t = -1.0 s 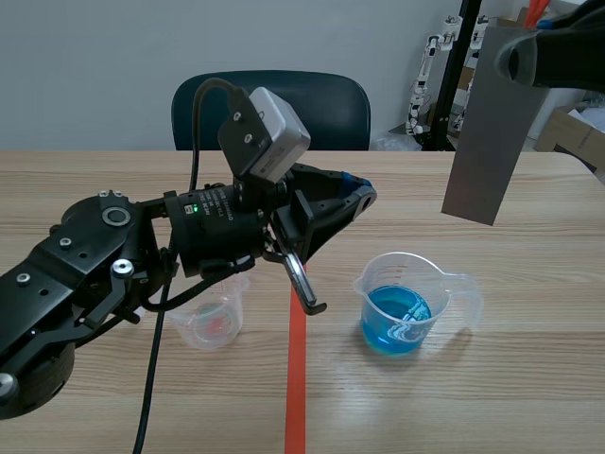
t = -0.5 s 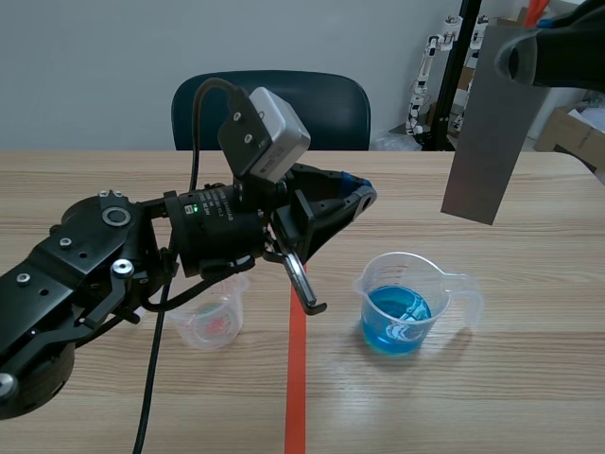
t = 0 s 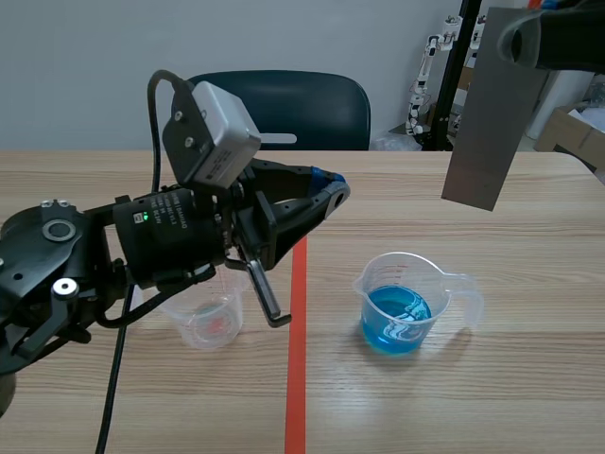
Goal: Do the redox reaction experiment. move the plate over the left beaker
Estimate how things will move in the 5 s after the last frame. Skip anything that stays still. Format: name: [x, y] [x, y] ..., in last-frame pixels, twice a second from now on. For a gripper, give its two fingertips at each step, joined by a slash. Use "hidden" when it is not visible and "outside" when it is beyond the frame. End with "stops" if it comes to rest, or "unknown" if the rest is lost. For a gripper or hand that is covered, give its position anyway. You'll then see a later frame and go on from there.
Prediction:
gray metal plate with red ribbon: [496, 107] [470, 112] [366, 121] [265, 128] [189, 139] [150, 162] [140, 174] [137, 183] stops
robot's left gripper: [335, 175]/[335, 175] [261, 217]/[261, 217] [126, 321]/[126, 321] [25, 451]/[25, 451] outside outside outside stops
robot's right gripper: [514, 38]/[514, 37] [488, 45]/[488, 44] [379, 74]/[379, 73] [259, 70]/[259, 70] [157, 59]/[157, 59] [123, 116]/[124, 116] [109, 124]/[109, 123] stops

